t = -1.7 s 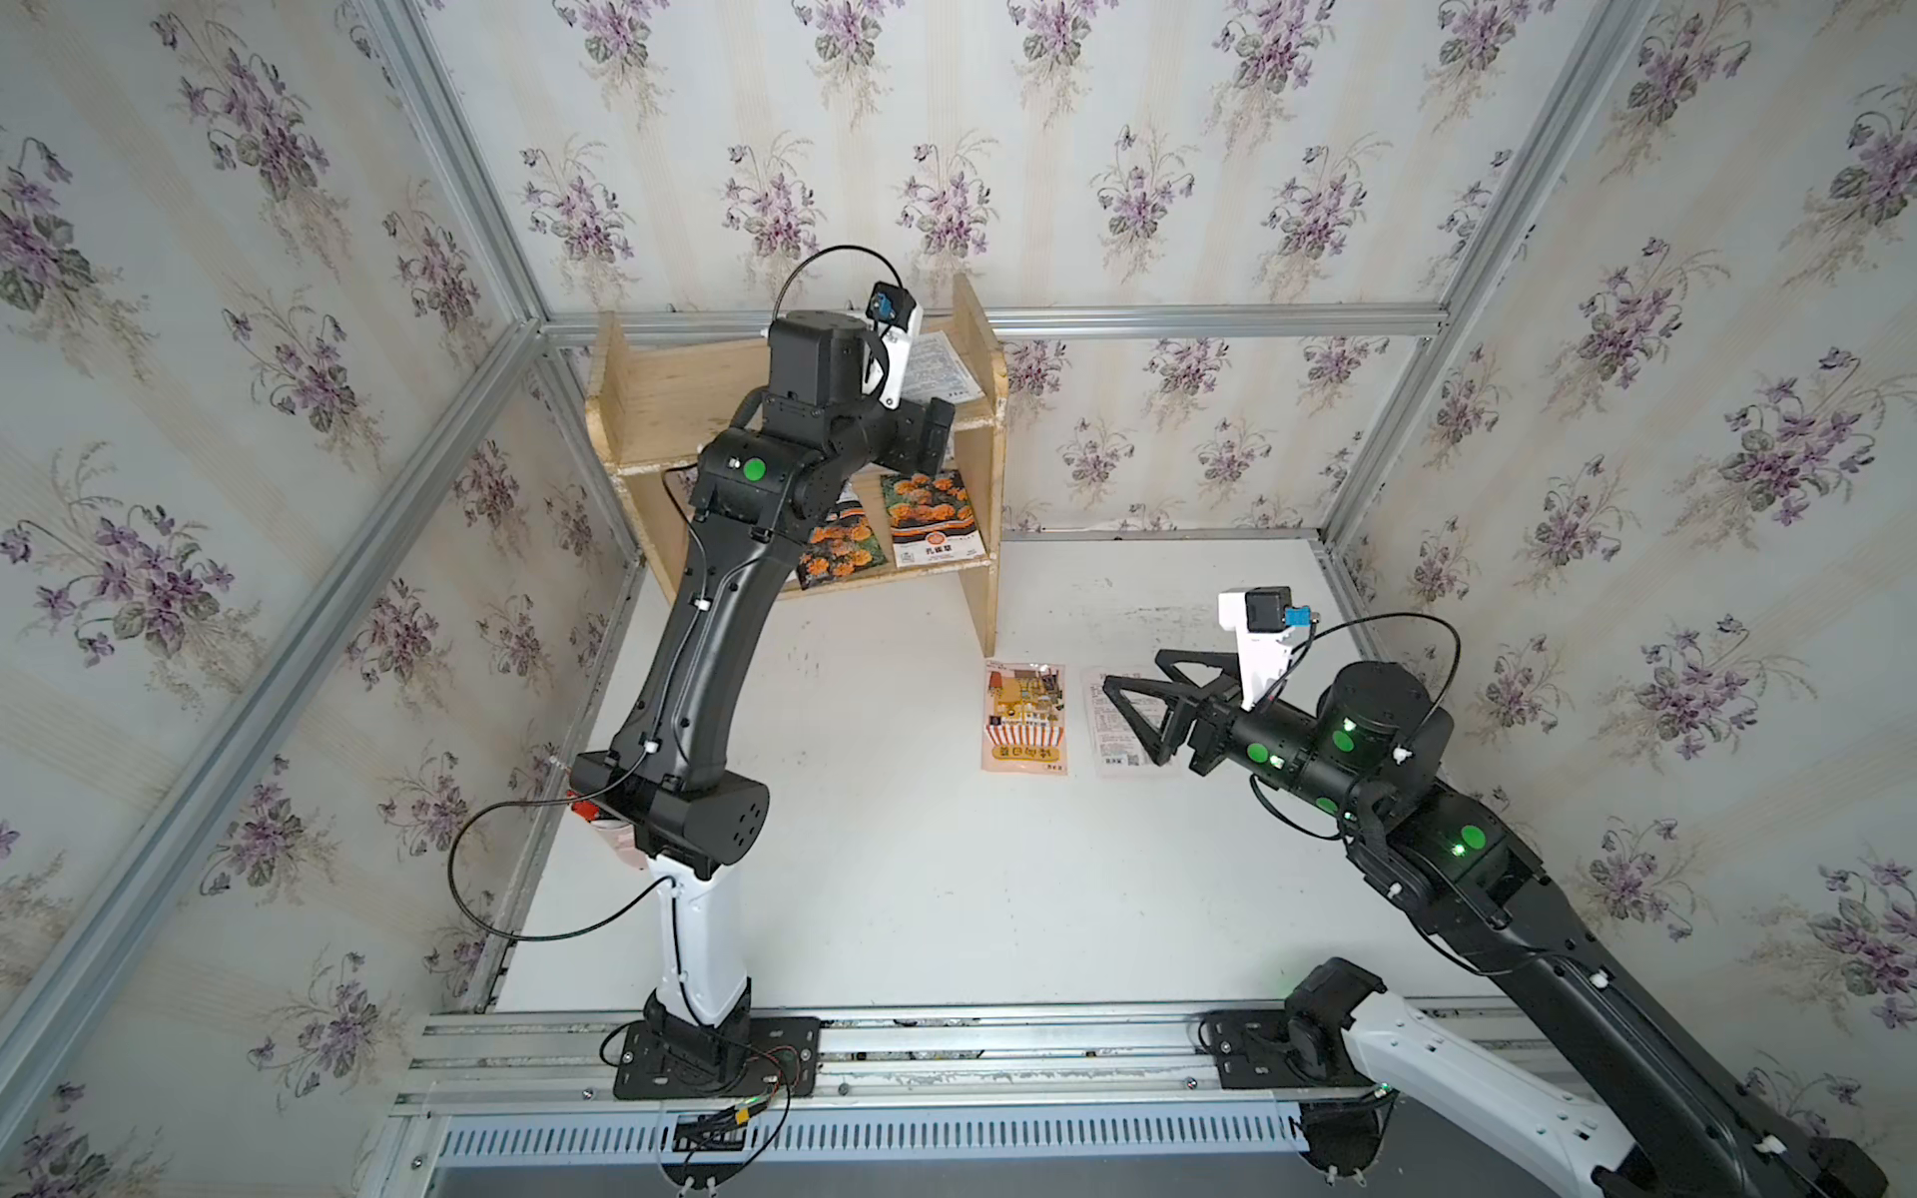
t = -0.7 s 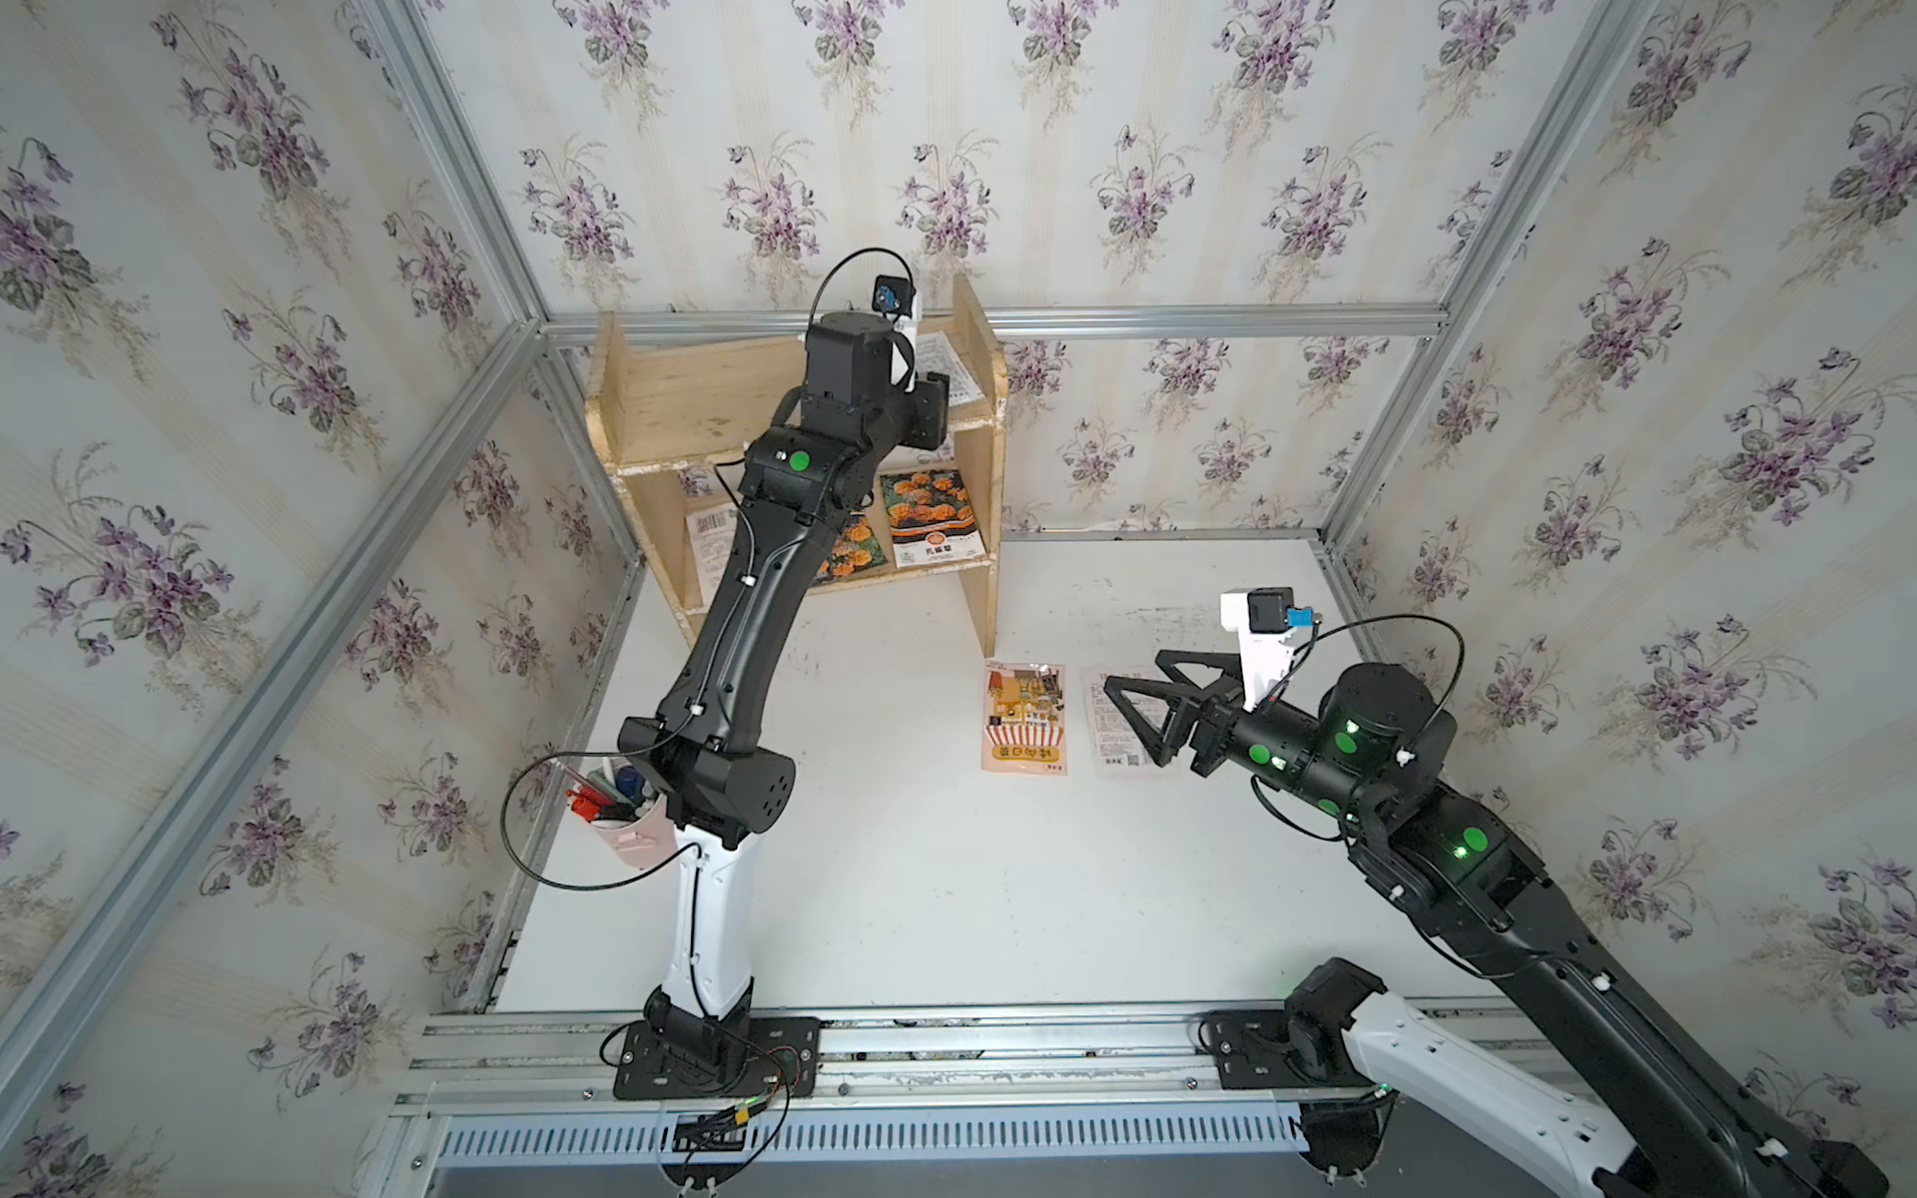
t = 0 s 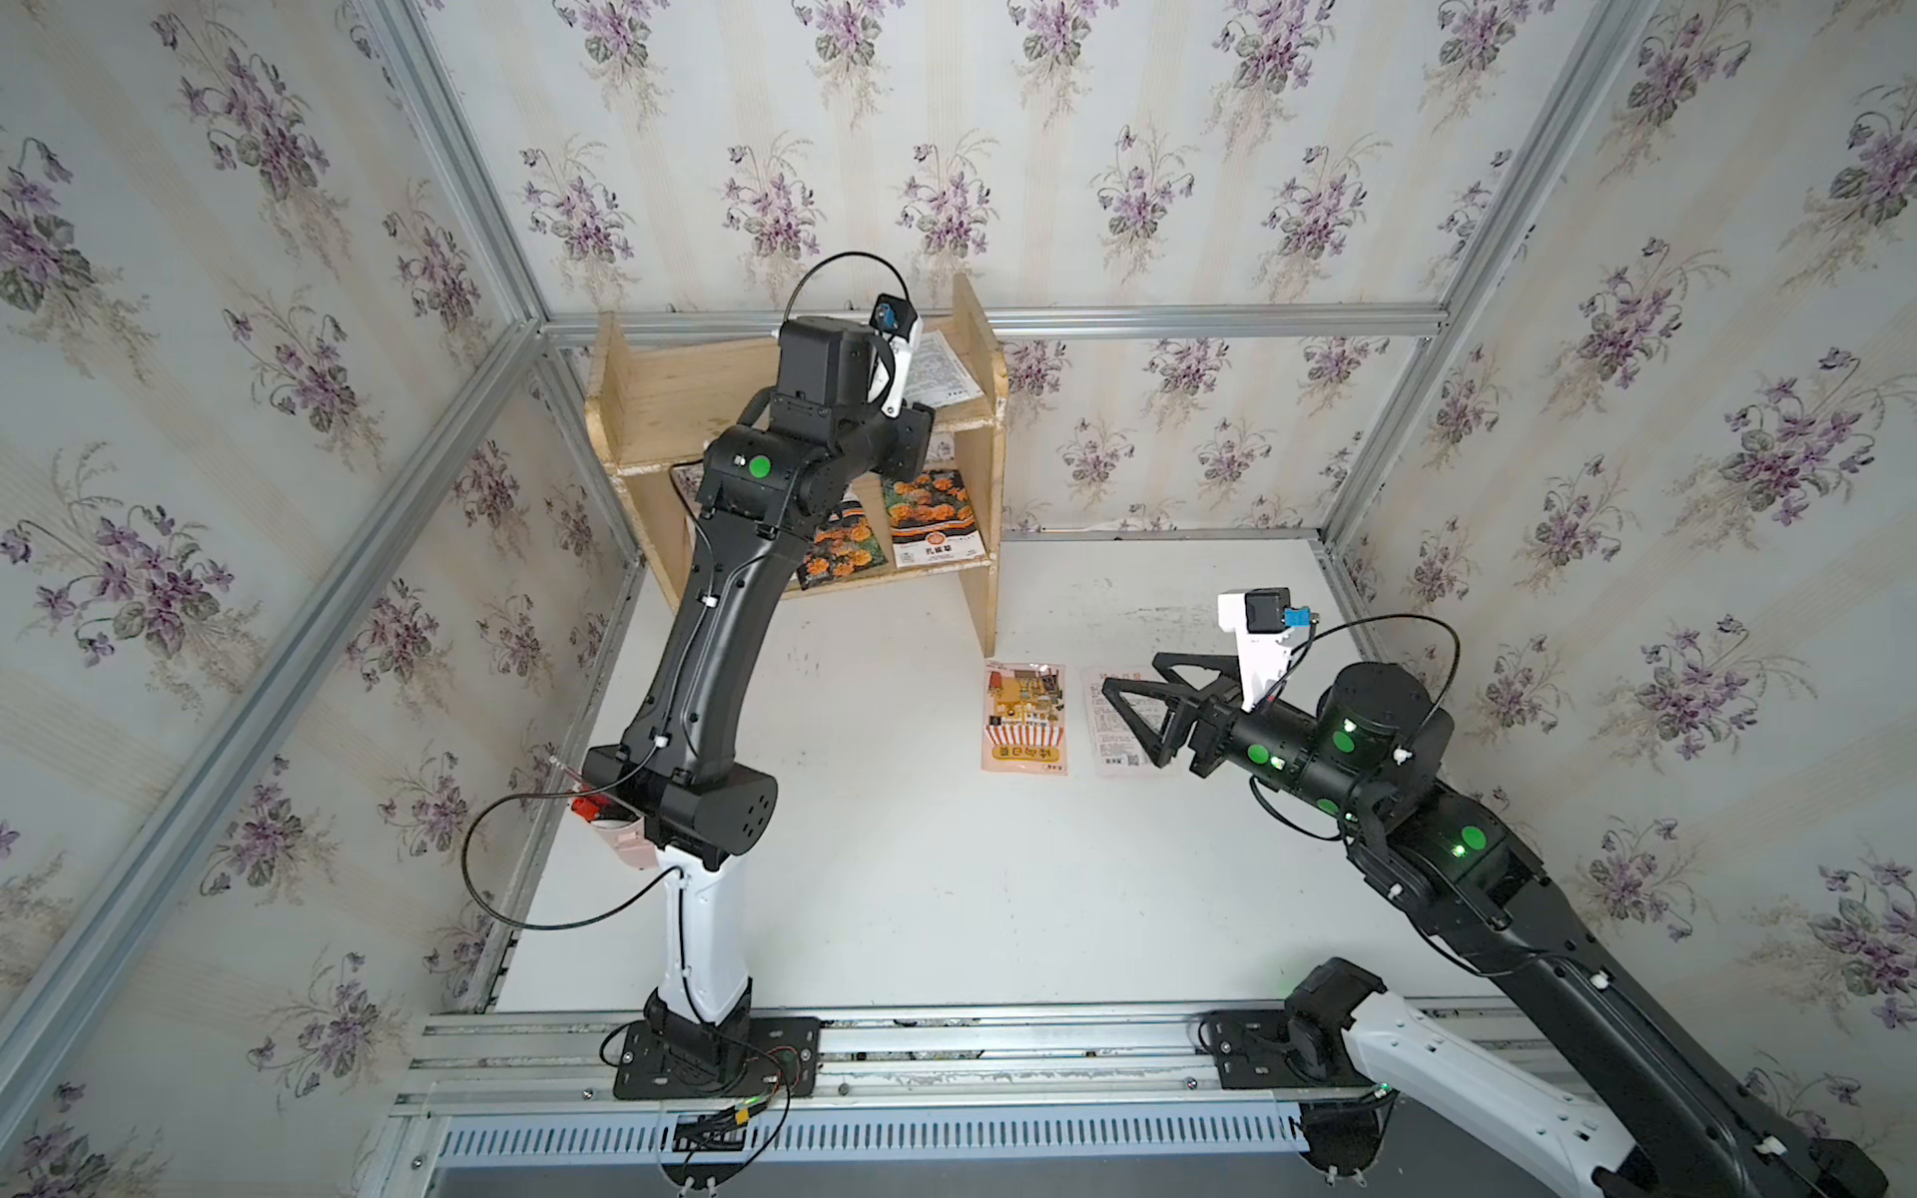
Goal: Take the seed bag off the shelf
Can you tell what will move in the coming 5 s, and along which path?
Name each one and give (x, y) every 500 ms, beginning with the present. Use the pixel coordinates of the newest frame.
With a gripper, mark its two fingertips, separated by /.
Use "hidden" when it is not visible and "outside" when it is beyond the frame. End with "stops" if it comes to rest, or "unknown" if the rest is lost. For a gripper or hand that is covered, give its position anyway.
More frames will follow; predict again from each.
white seed bag with printed text: (917, 371) (917, 371) (917, 371) (917, 371) (917, 371) (917, 371) (917, 371) (917, 371) (917, 371) (910, 373) (881, 386)
robot's left gripper: (883, 405)/(930, 420) (871, 392)/(931, 406) (859, 389)/(927, 402) (788, 486)/(886, 508) (740, 654)/(834, 682) (746, 720)/(834, 745) (750, 728)/(836, 751) (750, 732)/(836, 754) stops
robot's right gripper: (1106, 685)/(1153, 661) (1104, 686)/(1151, 663) (1097, 667)/(1145, 643) (1037, 563)/(1095, 541) (938, 471)/(998, 448) (902, 418)/(939, 404) (902, 394)/(930, 384) (915, 385)/(929, 380) (932, 380)/(936, 379) (919, 400)/(921, 399) (882, 431)/(885, 430)

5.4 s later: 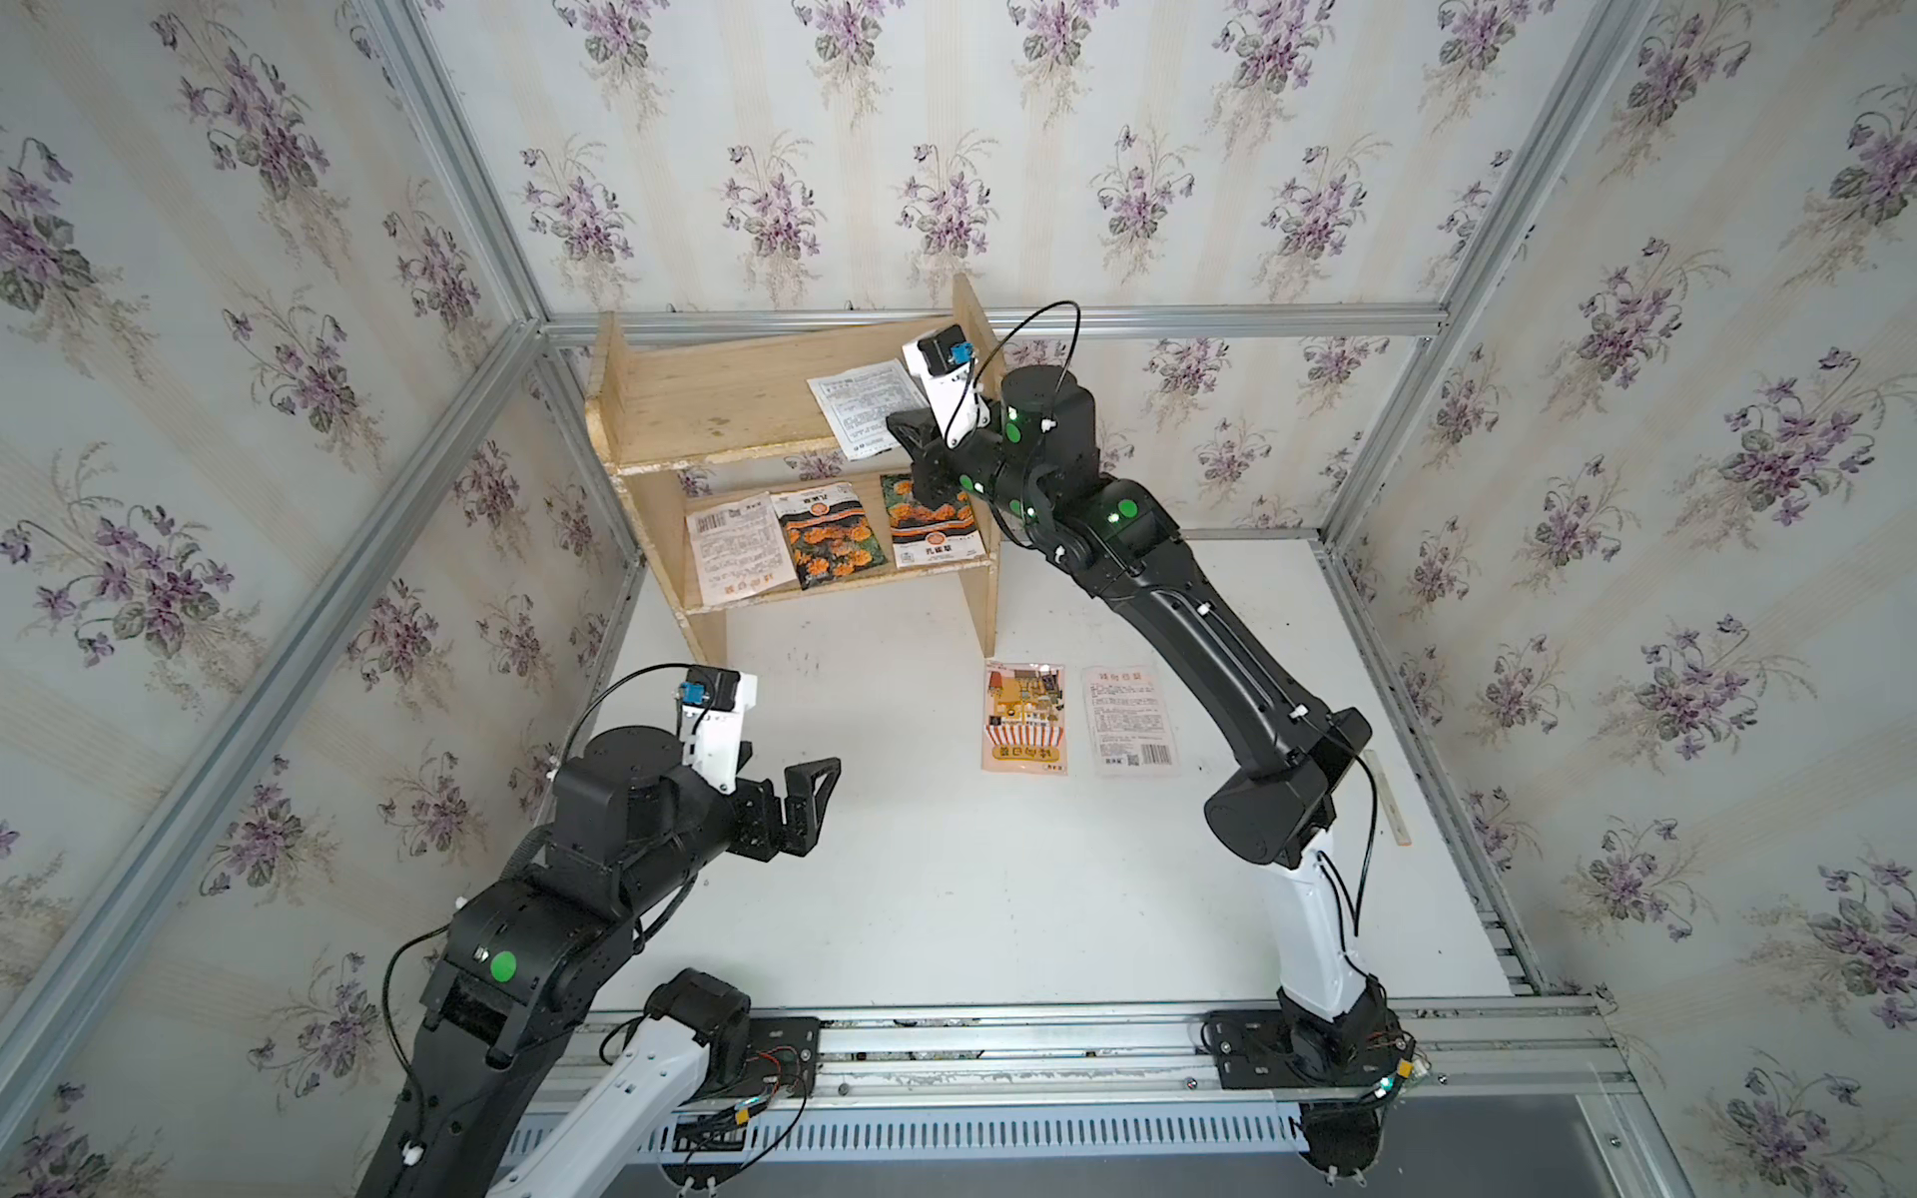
white seed bag with printed text: (869, 407) (871, 407) (875, 407) (875, 407) (875, 407) (876, 405) (881, 398) (923, 492) (936, 570) (929, 638) (923, 704)
robot's left gripper: (753, 747)/(839, 766) (755, 725)/(840, 737) (792, 616)/(872, 606) (819, 519)/(870, 470) (853, 472)/(881, 431) (863, 462)/(877, 439) (875, 446)/(876, 443) (902, 522)/(904, 522) (892, 657)/(894, 657) (893, 725)/(895, 725) (902, 743)/(904, 742)
robot's right gripper: (888, 421)/(891, 419) (907, 418)/(935, 397) (997, 583)/(1056, 530) (1103, 663)/(1153, 611) (1129, 666)/(1180, 617) (1134, 672)/(1186, 625) (1124, 683)/(1176, 641) (1116, 686)/(1160, 652) (1130, 742)/(1177, 695) (1134, 797)/(1186, 758) (1142, 803)/(1198, 770)

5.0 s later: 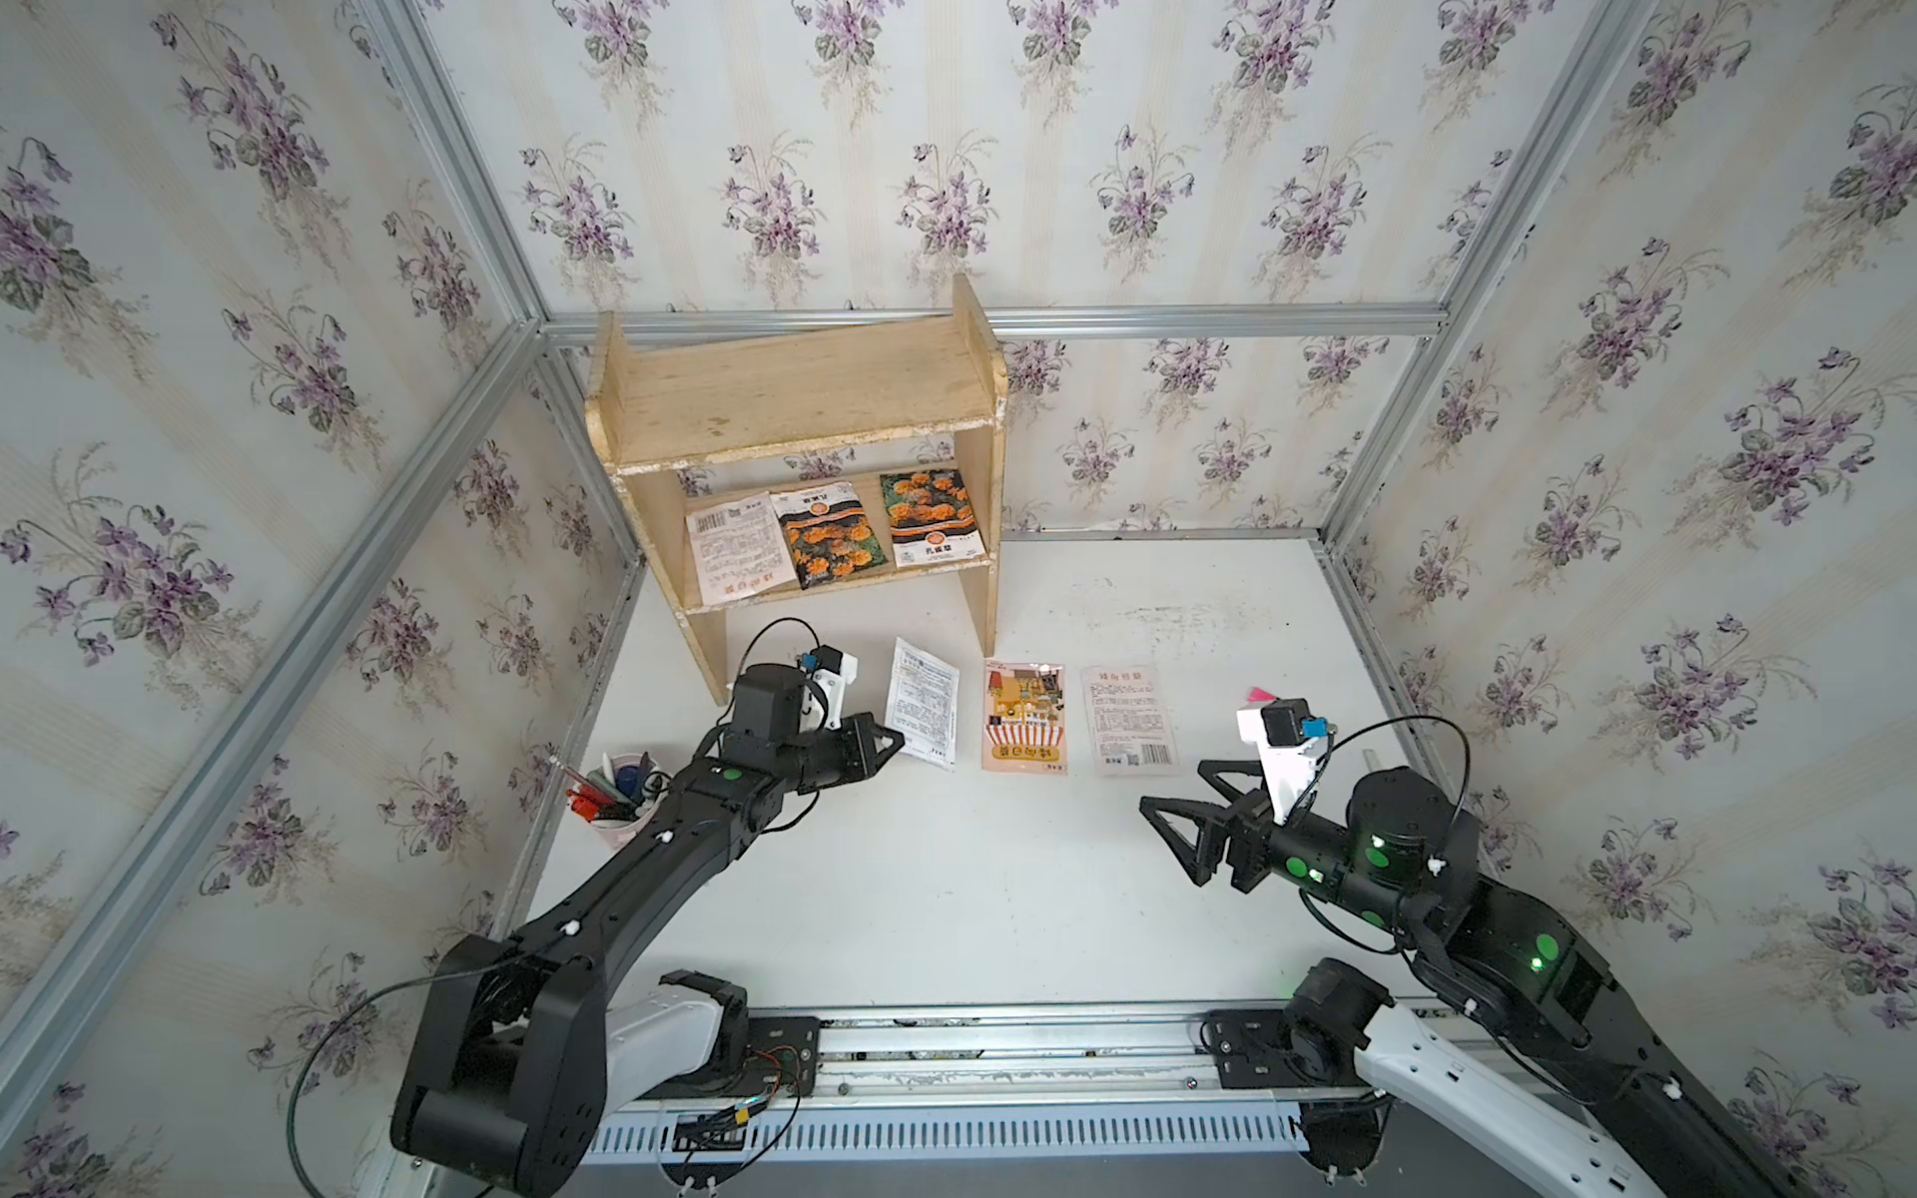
robot's left gripper: (901, 742)/(903, 741) (905, 738)/(907, 737) (905, 740)/(908, 739) (879, 737)/(906, 729) (865, 731)/(898, 726) (823, 724)/(892, 736) (783, 756)/(855, 792) (762, 772)/(838, 803) (755, 780)/(833, 808) stops
robot's right gripper: (1142, 803)/(1198, 769) (1143, 803)/(1201, 771) (1146, 802)/(1204, 770) (1152, 806)/(1211, 773) (1142, 798)/(1200, 766) (1041, 726)/(1105, 697) (935, 637)/(996, 609) (876, 570)/(930, 548) (883, 533)/(934, 515) (887, 512)/(936, 498) (898, 534)/(947, 521)

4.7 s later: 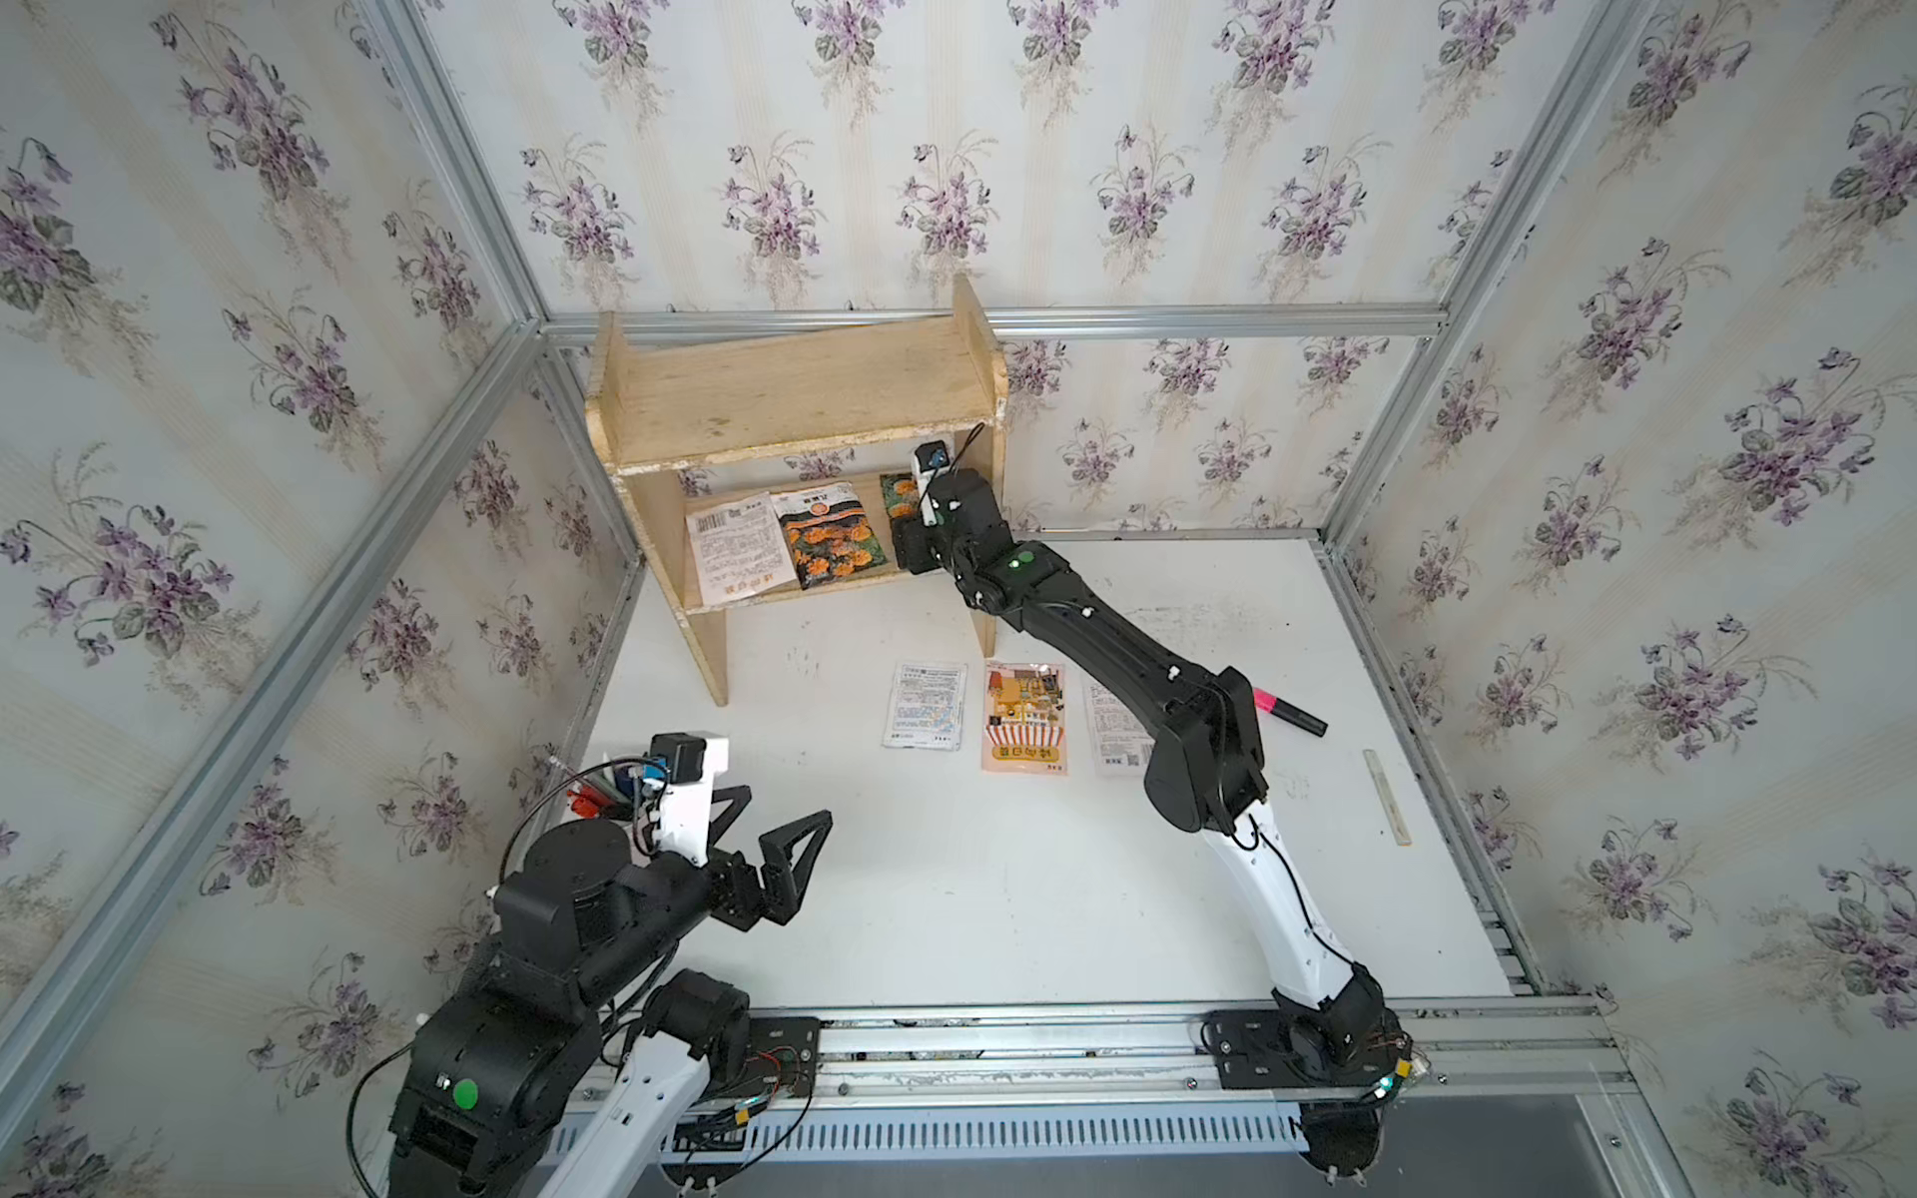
orange marigold seed bag: (931, 515) (928, 525) (925, 534) (923, 542) (923, 542) (923, 542) (935, 535) (969, 553) (983, 613) (995, 638) (1009, 656)
robot's left gripper: (752, 791)/(830, 816) (753, 794)/(830, 819) (751, 796)/(827, 821) (765, 794)/(838, 818) (770, 796)/(841, 821) (771, 797)/(842, 822) (775, 796)/(845, 818) (798, 784)/(858, 793) (853, 729)/(897, 726) (937, 697)/(968, 702) (983, 685)/(984, 685)
robot's right gripper: (894, 521)/(943, 509) (895, 546)/(944, 532) (895, 552)/(948, 535) (981, 574)/(1029, 570) (975, 578)/(1010, 582) (951, 565)/(976, 572) (953, 568)/(960, 571) (1006, 585)/(1007, 586) (1043, 653)/(1044, 653) (1057, 704)/(1058, 703) (1065, 708)/(1066, 708)

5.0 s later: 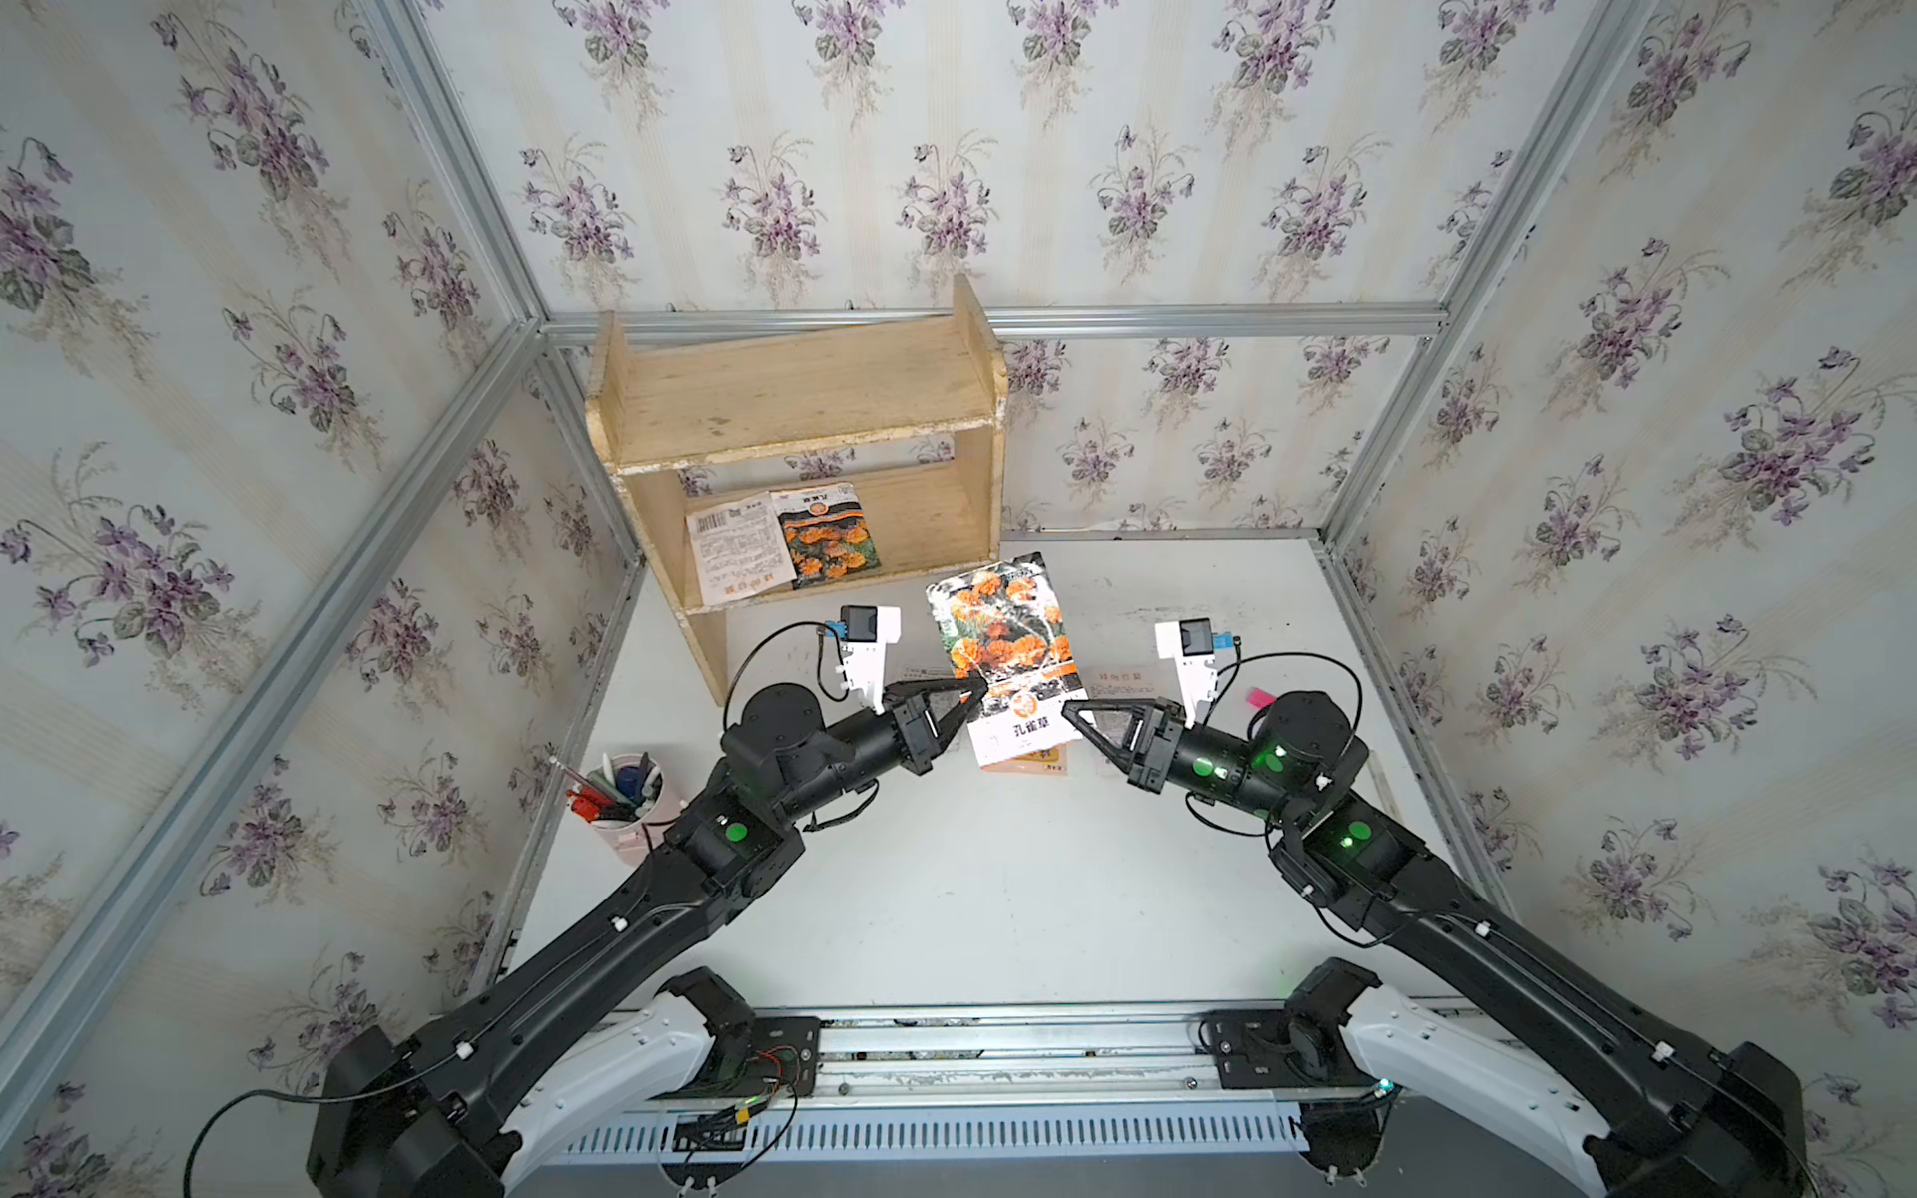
orange marigold seed bag: (1009, 656) (1024, 687) (1072, 760) (1138, 803) (1162, 842) (1161, 863) stops
robot's left gripper: (983, 685)/(984, 685) (992, 706)/(994, 706) (1049, 781)/(1051, 782) (1119, 822)/(1121, 822) (1135, 857)/(1138, 856) (1143, 875)/(1145, 874) (1110, 878)/(1146, 868) (1050, 836)/(1127, 841) (912, 762)/(997, 788) (799, 662)/(889, 664) (820, 578)/(902, 580)
robot's right gripper: (1065, 708)/(1066, 708) (1084, 709)/(1119, 695) (1165, 775)/(1228, 759) (1218, 826)/(1289, 818) (1229, 831)/(1303, 825) (1224, 835)/(1298, 829) (1223, 834)/(1297, 829) (1156, 839)/(1210, 820) (1080, 769)/(1127, 745) (1061, 722)/(1110, 687) (1077, 699)/(1135, 665)

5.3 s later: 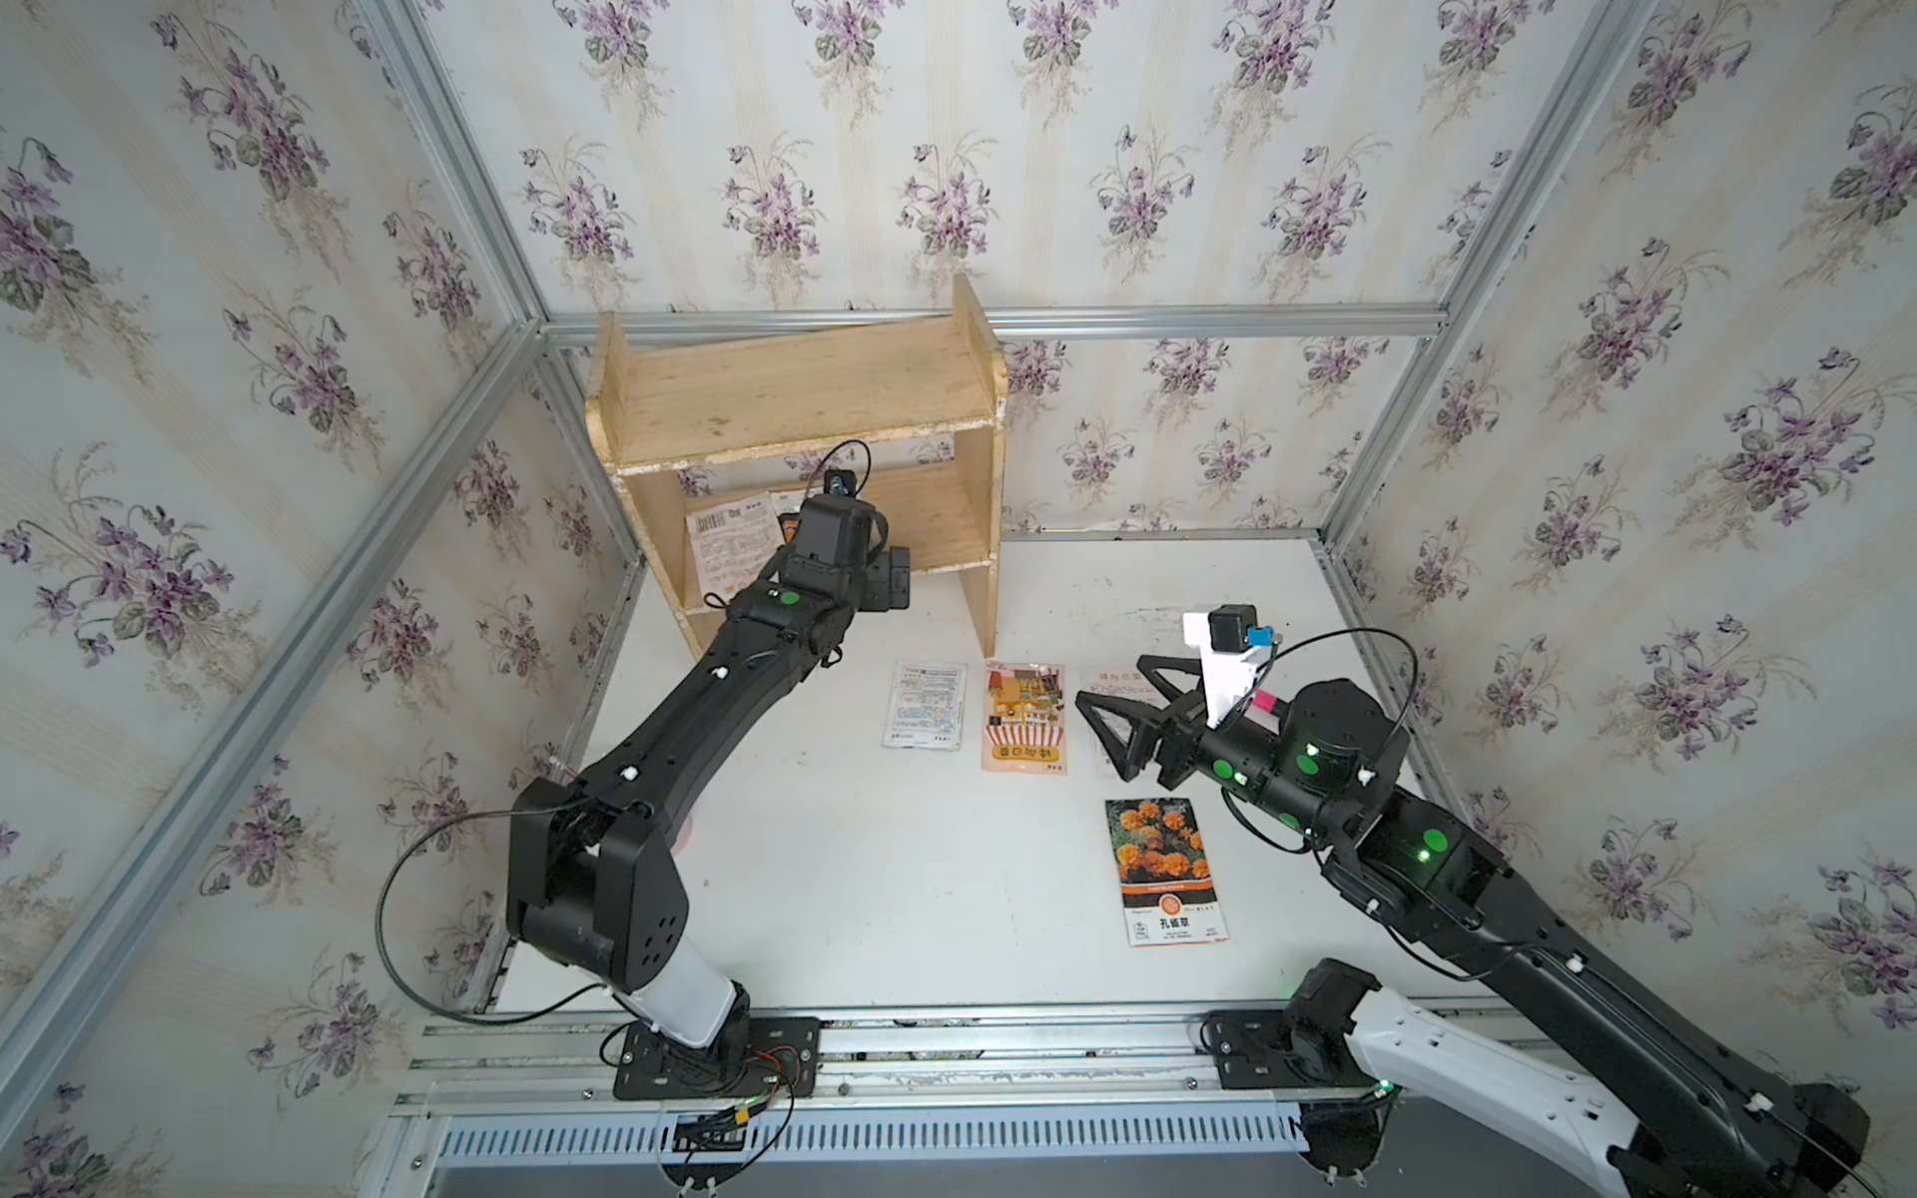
robot's left gripper: (813, 560)/(892, 562) (809, 514)/(884, 514) (795, 530)/(868, 526) (818, 546)/(892, 543) (825, 545)/(901, 542) (827, 567)/(908, 563) (802, 644)/(880, 622) (805, 654)/(853, 612) (809, 613)/(846, 569) (824, 604)/(848, 571) (832, 595)/(842, 581)

